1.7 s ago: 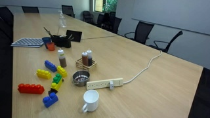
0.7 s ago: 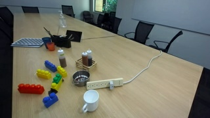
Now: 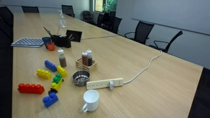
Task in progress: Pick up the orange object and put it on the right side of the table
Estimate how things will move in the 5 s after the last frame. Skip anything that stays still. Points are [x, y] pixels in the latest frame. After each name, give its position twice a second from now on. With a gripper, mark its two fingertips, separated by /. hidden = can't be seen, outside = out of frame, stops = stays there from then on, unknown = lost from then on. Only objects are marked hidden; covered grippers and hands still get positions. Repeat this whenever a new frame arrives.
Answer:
black robot gripper: outside outside outside outside outside [22, 88]/[28, 80] [23, 91]/[28, 82] [23, 93]/[28, 84] [24, 96]/[28, 86] [26, 95]/[29, 87] [28, 94]/[31, 88]

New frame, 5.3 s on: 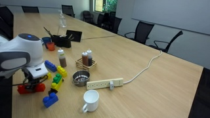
long red-orange toy block: [31, 88] [28, 90] [17, 91] [27, 91] [32, 91] [35, 92] [38, 92] [53, 103] [55, 109] stops
black robot gripper: [30, 92]/[31, 88] [27, 93]/[28, 89] [19, 94]/[21, 89] [28, 95]/[29, 89] [31, 95]/[34, 90] [33, 95]/[38, 91] [36, 95]/[41, 91] [50, 105]/[56, 103] [52, 111]/[58, 108] stops

